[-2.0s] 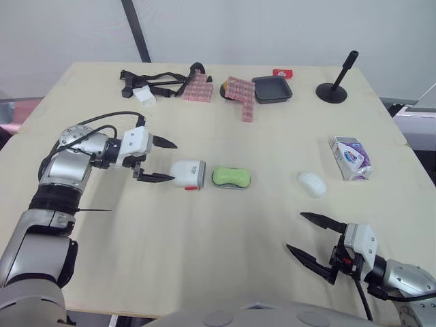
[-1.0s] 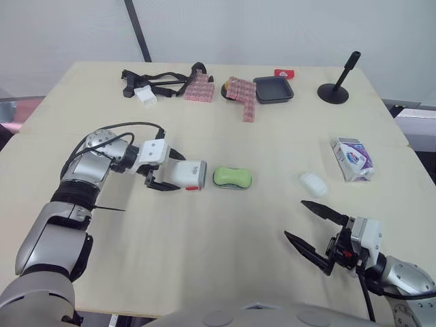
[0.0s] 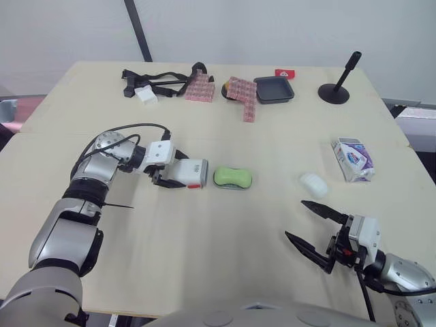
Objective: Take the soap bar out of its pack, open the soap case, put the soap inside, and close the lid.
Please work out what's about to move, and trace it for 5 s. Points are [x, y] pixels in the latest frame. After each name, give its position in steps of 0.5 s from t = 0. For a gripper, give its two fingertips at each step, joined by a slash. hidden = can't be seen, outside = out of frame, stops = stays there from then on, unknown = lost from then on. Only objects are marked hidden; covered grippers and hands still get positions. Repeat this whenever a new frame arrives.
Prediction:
white soap case body with gray rim: [190, 173] [192, 183] [194, 193] [195, 201] [196, 203] [197, 203] [201, 201] [206, 198] [225, 188] [239, 183] [243, 184]
green soap bar on gray insert: [232, 177] [232, 177] [232, 177] [232, 177] [232, 177] [232, 177] [241, 176] [255, 173] [278, 184] [278, 186] [271, 184]
left gripper: [190, 159]/[186, 186] [192, 169]/[188, 197] [193, 178]/[189, 209] [195, 185]/[191, 217] [196, 187]/[192, 218] [197, 187]/[193, 218] [201, 185]/[196, 216] [206, 183]/[202, 214] [224, 173]/[222, 203] [237, 170]/[236, 198] [242, 169]/[241, 199]
right gripper: [300, 201]/[285, 231] [278, 183]/[266, 213] [255, 166]/[248, 196] [239, 158]/[234, 187] [232, 164]/[230, 191] [229, 168]/[227, 192] [237, 167]/[236, 189] [251, 163]/[251, 184] [274, 174]/[274, 197] [273, 175]/[273, 199] [266, 174]/[267, 197]

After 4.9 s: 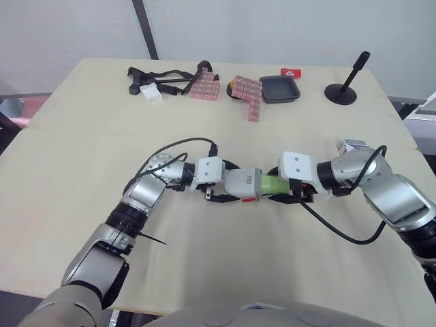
white soap case body with gray rim: [243, 184] [245, 183] [247, 182] [247, 181] [248, 181] [249, 180] [249, 179] [246, 176] [249, 172] [252, 171] [254, 172]
green soap bar on gray insert: [272, 185] [266, 183] [262, 182] [256, 181] [253, 181] [254, 180] [253, 179] [251, 176] [255, 172] [258, 170] [261, 171]
left gripper: [241, 170]/[240, 199] [244, 169]/[243, 198] [244, 167]/[245, 197] [244, 167]/[245, 196] [245, 167]/[246, 196] [246, 166]/[247, 195] [245, 165]/[247, 194] [243, 162]/[244, 191] [246, 158]/[247, 189] [250, 156]/[251, 187] [253, 157]/[254, 188]
right gripper: [266, 174]/[267, 198] [266, 174]/[267, 196] [264, 171]/[265, 199] [276, 170]/[276, 189] [280, 175]/[279, 183] [273, 181]/[273, 185] [272, 180]/[271, 184] [286, 176]/[285, 181] [285, 179]/[278, 186] [277, 179]/[268, 185] [271, 178]/[259, 184]

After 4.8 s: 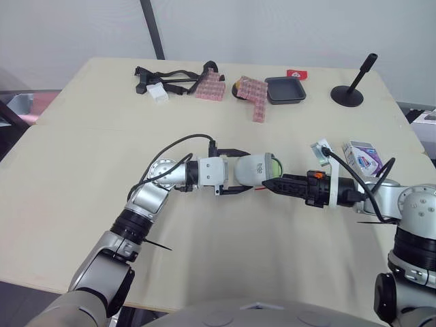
white soap case body with gray rim: [253, 170] [256, 174] [258, 177] [261, 178] [262, 178] [262, 177] [262, 179] [268, 180] [277, 178] [281, 182] [279, 183]
green soap bar on gray insert: [260, 170] [263, 173] [265, 176] [267, 177] [268, 177] [268, 176] [268, 179] [274, 179] [282, 177] [285, 181] [283, 182]
left gripper: [252, 155]/[253, 187] [255, 159]/[255, 191] [257, 161]/[257, 194] [259, 161]/[259, 194] [260, 160]/[260, 194] [261, 158]/[261, 193] [252, 158]/[254, 192] [243, 157]/[245, 188] [248, 158]/[252, 188] [264, 163]/[268, 193] [270, 165]/[274, 196]
right gripper: [272, 177]/[262, 183] [268, 181]/[256, 187] [266, 183]/[253, 189] [266, 184]/[255, 187] [266, 183]/[256, 185] [266, 183]/[257, 185] [266, 185]/[257, 187] [274, 180]/[264, 189] [285, 170]/[276, 191] [284, 172]/[279, 195] [281, 173]/[277, 194]

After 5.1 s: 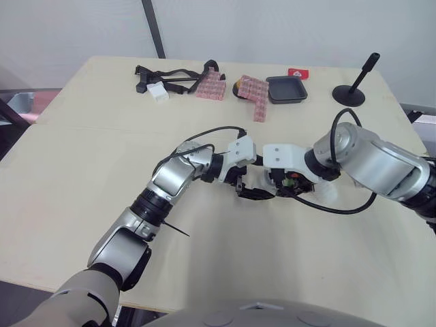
white soap case body with gray rim: [279, 183] [277, 184] [276, 184] [275, 185] [274, 185] [262, 182] [252, 187] [251, 191] [251, 195] stops
green soap bar on gray insert: [282, 182] [279, 183] [278, 183] [278, 183] [276, 183] [264, 179] [254, 183] [252, 188] [253, 192] stops
white soap case lid: [325, 189] [325, 189] [325, 189] [325, 189] [325, 189] [325, 189] [325, 189] [321, 187] stops
left gripper: [271, 165]/[275, 196] [272, 166]/[275, 196] [272, 170]/[275, 193] [272, 172]/[275, 191] [270, 172]/[273, 192] [257, 168]/[261, 190] [246, 173]/[251, 195] [245, 178]/[250, 201] [245, 181]/[250, 205] stops
right gripper: [281, 173]/[276, 194] [279, 174]/[274, 196] [278, 174]/[273, 196] [278, 174]/[273, 197] [276, 171]/[272, 201] [275, 171]/[273, 202] [284, 178]/[279, 210] [353, 206]/[335, 227] [419, 229]/[390, 241] [413, 217]/[386, 232] [383, 191]/[361, 210]

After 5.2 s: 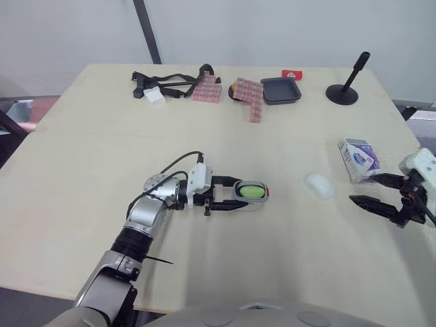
white soap case lid: [320, 187] [322, 187] [323, 188] [323, 188] [323, 188] [317, 187] [294, 170] [270, 175] [258, 183] stops
right gripper: [369, 177]/[349, 196] [334, 168]/[315, 185] [328, 172]/[310, 189] [328, 178]/[309, 195] [327, 181]/[314, 192] [325, 178]/[313, 191] [300, 160]/[295, 179] [273, 163]/[273, 185] [259, 170]/[261, 192] stops

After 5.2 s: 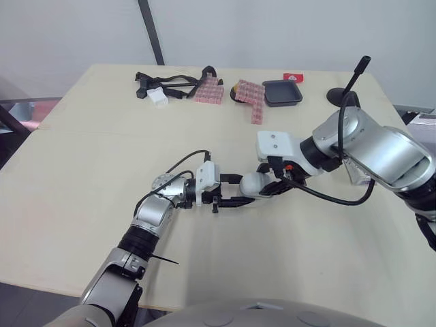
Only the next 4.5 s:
white soap case body with gray rim: [257, 191] [257, 191] [257, 191] [256, 191] [253, 192] [251, 193] [251, 193] [251, 193] [251, 192] [248, 188]
left gripper: [251, 178]/[256, 200] [251, 178]/[256, 200] [251, 177]/[256, 199] [250, 177]/[255, 199] [248, 178]/[253, 199] [246, 178]/[251, 200] [246, 178]/[251, 200] [245, 178]/[251, 199] [246, 177]/[251, 198] [243, 175]/[248, 195]
right gripper: [256, 172]/[259, 193] [263, 175]/[264, 199] [270, 178]/[269, 204] [277, 181]/[276, 205] [281, 176]/[279, 188] [271, 170]/[269, 173] [252, 178]/[251, 181] [251, 177]/[249, 180] [257, 160]/[256, 163] [282, 175]/[279, 198]

